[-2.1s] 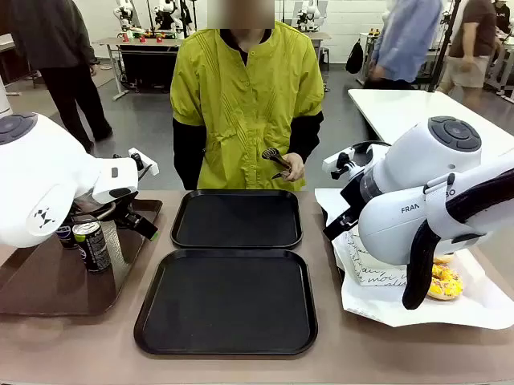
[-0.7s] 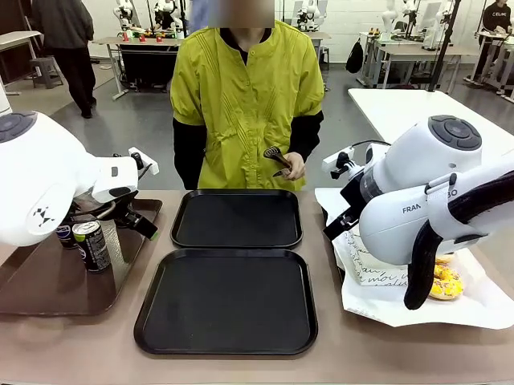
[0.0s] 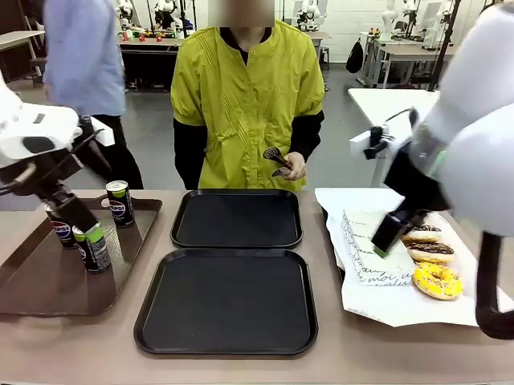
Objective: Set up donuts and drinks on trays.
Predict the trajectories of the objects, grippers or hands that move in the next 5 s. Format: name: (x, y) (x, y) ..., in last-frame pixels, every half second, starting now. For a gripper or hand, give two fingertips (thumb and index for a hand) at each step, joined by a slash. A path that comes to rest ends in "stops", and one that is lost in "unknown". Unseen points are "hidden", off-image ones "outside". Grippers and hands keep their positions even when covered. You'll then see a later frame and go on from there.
metal tongs: (281, 162) (283, 162) (283, 162) (282, 162) (311, 162) (361, 163) (411, 164) (417, 166) (424, 169) (414, 166) (382, 155)
red glazed donut: hidden (407, 218) (407, 218) (407, 218) (407, 218) (407, 218) (407, 218) (407, 208) (408, 198) (405, 176) (396, 133)
hand on the left: outside outside outside outside outside outside outside outside outside (221, 191)/(216, 199) (281, 183)/(278, 191)
hand on the right: (284, 159)/(287, 176) (285, 159)/(288, 178) (285, 159)/(288, 178) (285, 158)/(288, 178) (314, 157)/(319, 175) (364, 157)/(371, 171) (414, 156)/(422, 168) (421, 157)/(431, 168) (429, 159)/(440, 168) (419, 160)/(426, 168) (381, 158)/(375, 168)
robot's left gripper: (100, 236)/(76, 214) (84, 243)/(60, 221) (86, 226)/(60, 220) outside outside outside outside outside outside outside outside
robot's right gripper: (411, 224)/(378, 250) (445, 232)/(409, 261) (445, 222)/(411, 224) outside outside outside outside stops

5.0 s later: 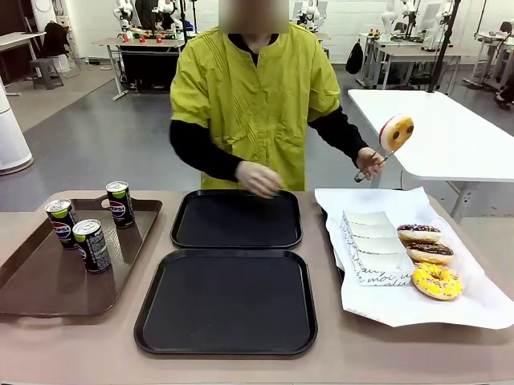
metal tongs: (382, 155) (367, 153) (348, 144) (299, 149) (276, 153) (294, 150) (324, 144) (318, 144) (300, 144) (288, 141) (285, 140)
red glazed donut: (396, 133) (378, 130) (349, 122) (275, 144) (235, 163) (246, 185) (268, 217) (274, 219) stops
white paper donut holder: (368, 224) (368, 224) (316, 188) (257, 180) (233, 180) (247, 198) (271, 229) stops
hand on the left: (281, 183)/(278, 191) (349, 215)/(346, 225) (302, 178)/(299, 191) (243, 166)/(241, 180) (220, 163)/(217, 178) (232, 181)/(231, 197) (252, 213)/(255, 229) (254, 214)/(252, 229) outside outside outside
hand on the right: (381, 158)/(375, 168) (364, 155)/(359, 164) (342, 149)/(345, 159) (307, 148)/(306, 158) (285, 150)/(282, 158) (294, 147)/(295, 157) (315, 144)/(320, 155) (308, 144)/(313, 155) (293, 143)/(296, 156) (280, 140)/(282, 156) (277, 140)/(278, 157)
robot's left gripper: outside (79, 203)/(32, 215) (97, 215)/(52, 220) (97, 216)/(52, 220) (99, 219)/(55, 223) (103, 221)/(61, 222) (106, 227)/(65, 227) (109, 229)/(69, 228) (111, 235)/(71, 234) (111, 241)/(72, 240) (107, 243)/(80, 242)

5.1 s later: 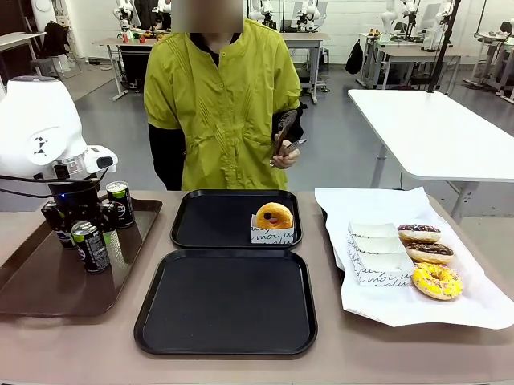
black Pepsi can: (91, 246) (82, 228) (74, 209) (69, 201) (76, 199) (109, 191) (130, 191) (118, 200) (56, 213) stops
metal tongs: (285, 140) (339, 154) (393, 168) (442, 189) (459, 199) (450, 186) (417, 164) (381, 144) (372, 139) (331, 129) (280, 131)
chocolate donut with sprinkles: (419, 234) (419, 234) (419, 234) (419, 234) (418, 232) (414, 217) (398, 174) (378, 128) (366, 118) (316, 104) (252, 117)
white paper donut holder: (373, 237) (373, 237) (373, 237) (373, 237) (373, 237) (373, 237) (373, 237) (372, 236) (350, 218) (275, 165) (233, 165)
hand on the left: outside outside outside outside outside (218, 173)/(215, 182) (278, 194)/(273, 203) (357, 220)/(350, 231) (333, 203)/(331, 219) (257, 149)/(255, 162) (222, 149)/(216, 162)
hand on the right: (277, 140)/(278, 157) (335, 150)/(340, 165) (392, 160)/(403, 173) (441, 181)/(453, 195) (455, 190)/(465, 208) (449, 177)/(460, 192) (416, 162)/(425, 171) (375, 150)/(380, 158) (366, 145)/(372, 154) (330, 136)/(336, 146) (291, 134)/(291, 143)
robot's left gripper: (105, 244)/(82, 243) (97, 246)/(88, 246) (99, 225)/(72, 225) (83, 191)/(53, 191) (88, 199)/(58, 199) (126, 188)/(99, 187) (172, 187)/(150, 184) (136, 197)/(112, 192) (73, 210)/(45, 207) (79, 212)/(51, 208) (79, 212)/(51, 208)

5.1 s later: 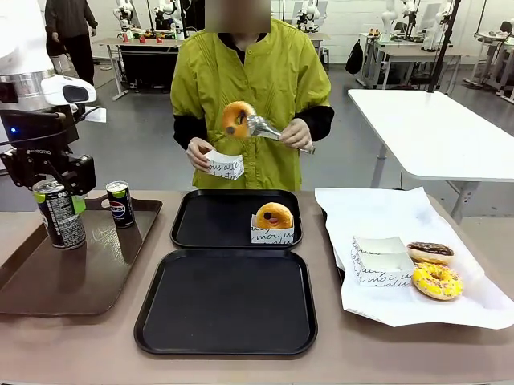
black Pepsi can: (59, 214) (97, 210) (134, 206) (141, 206) (104, 215) (110, 213) (147, 205) (161, 206) (174, 207) (185, 210) (189, 212)
metal tongs: (270, 132) (290, 127) (310, 122) (320, 119) (313, 119) (304, 119) (292, 119) (303, 126) (314, 133) (370, 162) (441, 192)
chocolate donut with sprinkles: (239, 120) (248, 145) (256, 171) (265, 190) (271, 197) stops
white paper donut holder: (224, 165) (239, 178) (254, 190) (265, 200) (271, 205) stops
hand on the left: (214, 149)/(209, 162) (226, 163)/(225, 175) (238, 176)/(240, 187) (234, 185)/(237, 195) (208, 188)/(204, 195) outside outside outside outside outside outside
hand on the right: (284, 134)/(282, 143) (294, 130)/(297, 140) (305, 125)/(312, 137) (309, 123)/(317, 135) (303, 123)/(310, 136) (294, 122)/(300, 136) (283, 121)/(290, 136) (294, 129)/(301, 143) (305, 137)/(312, 150) (365, 161)/(379, 171) (439, 183)/(455, 197)
robot's left gripper: (79, 212)/(51, 208) (124, 213)/(99, 208) (170, 196)/(148, 192) (147, 208)/(125, 202) (105, 216)/(82, 208) (107, 219)/(84, 211) (161, 204)/(140, 199) (174, 200)/(153, 196) (182, 204)/(161, 201) (201, 209)/(183, 205) (205, 209)/(182, 205)

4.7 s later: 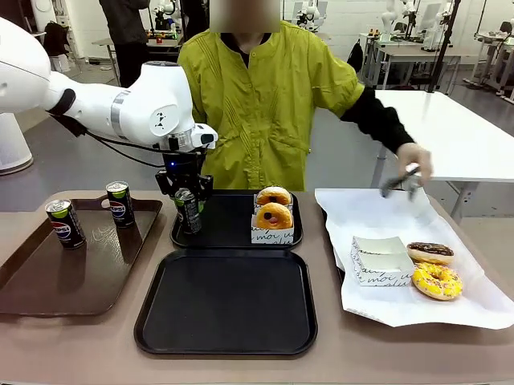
metal tongs: (404, 180) (465, 201) (469, 217) (461, 210) (439, 190) (385, 164) (352, 160) (350, 163) (354, 159) (359, 157) (357, 154)
chocolate glazed donut: (430, 253) (430, 253) (430, 253) (426, 248) (417, 223) (389, 169) (363, 142) (361, 145) (365, 141) (370, 140) (367, 133)
white paper donut holder: (379, 252) (379, 252) (379, 252) (379, 252) (379, 252) (379, 252) (379, 252) (379, 252) (379, 252) (378, 250) (358, 231)
hand on the left: outside outside outside outside outside outside outside (206, 173)/(202, 183) (299, 178)/(294, 187) (364, 235)/(357, 248) (339, 216)/(337, 237)
hand on the right: (402, 174)/(420, 184) (463, 189)/(478, 206) (467, 208)/(478, 227) (463, 204)/(473, 221) (438, 180)/(450, 194) (377, 157)/(385, 165) (347, 160)/(342, 169) (345, 162)/(341, 171) (350, 159)/(345, 169) (354, 157)/(349, 167) (352, 153)/(348, 164)
robot's left gripper: (202, 210)/(180, 206) (209, 202)/(180, 196) (180, 191)/(145, 182) (142, 201)/(103, 192) (144, 203)/(105, 193) (143, 202)/(104, 192) (88, 180)/(48, 178) (63, 186)/(23, 187) (67, 195)/(27, 195) (68, 196)/(28, 196) (74, 207)/(36, 207)

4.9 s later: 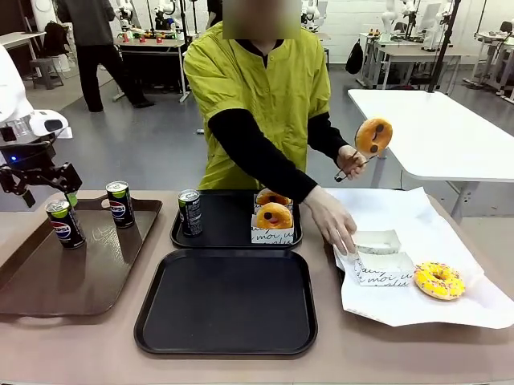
black Pepsi can: (65, 224) (65, 224) (65, 224) (65, 224) (64, 224) (66, 220) (69, 214) (51, 217) (34, 220) (37, 223) (65, 224)
metal tongs: (362, 156) (336, 143) (294, 135) (267, 140) (262, 141) (290, 136) (324, 131) (332, 132) (340, 133) (324, 138) (300, 133)
chocolate glazed donut: (373, 136) (341, 118) (281, 115) (234, 137) (220, 154) (226, 174) (236, 197) (255, 256) (275, 315) stops
white paper donut holder: (375, 244) (289, 178) (233, 166) (223, 168) (222, 168) (230, 188) (240, 214) (257, 268) (274, 322) stops
hand on the left: (355, 230)/(353, 252) (273, 159)/(272, 176) (221, 148)/(217, 163) (212, 152)/(209, 164) (209, 149)/(207, 162) (212, 167)/(212, 184) (217, 189)/(218, 211) (235, 244)/(233, 272) (252, 299)/(247, 334) (194, 151)/(191, 158) outside
hand on the right: (357, 155)/(353, 166) (329, 145)/(332, 157) (300, 140)/(299, 151) (276, 141)/(277, 149) (268, 140)/(270, 147) (288, 136)/(292, 146) (314, 131)/(321, 145) (319, 133)/(327, 146) (324, 136)/(333, 148) (313, 136)/(320, 151) (292, 132)/(295, 147)
robot's left gripper: (73, 205)/(35, 205) (78, 214)/(41, 214) (81, 219)/(44, 219) (80, 222)/(46, 223) (75, 224)/(57, 224) (70, 223)/(64, 224) (82, 214)/(59, 213) (63, 218)/(37, 215) (49, 220)/(23, 216) (52, 223)/(26, 219) (77, 226)/(54, 219)

